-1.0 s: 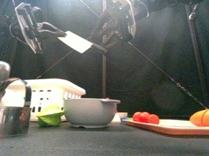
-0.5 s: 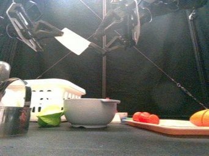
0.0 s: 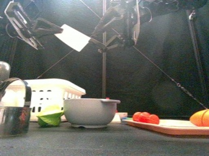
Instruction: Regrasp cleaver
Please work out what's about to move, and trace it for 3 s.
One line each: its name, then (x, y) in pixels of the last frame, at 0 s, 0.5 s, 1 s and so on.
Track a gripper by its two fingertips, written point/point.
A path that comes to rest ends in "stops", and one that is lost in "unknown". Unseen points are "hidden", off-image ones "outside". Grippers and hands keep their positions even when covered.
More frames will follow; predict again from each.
white cleaver with dark handle: (77, 39) (76, 42) (77, 42) (82, 38) (100, 40) (113, 42) (121, 41)
robot's left gripper: (63, 31)/(62, 30) (62, 34)/(61, 33) (62, 36)/(62, 35) (64, 27)/(63, 26) (86, 33)/(85, 32) (100, 34)/(100, 33) (103, 33)/(103, 32)
robot's right gripper: (97, 30)/(102, 48) (103, 28)/(111, 48) (116, 25)/(124, 39) (115, 23)/(115, 39) (135, 26)/(130, 42) (145, 31)/(138, 47) (145, 37)/(140, 50)

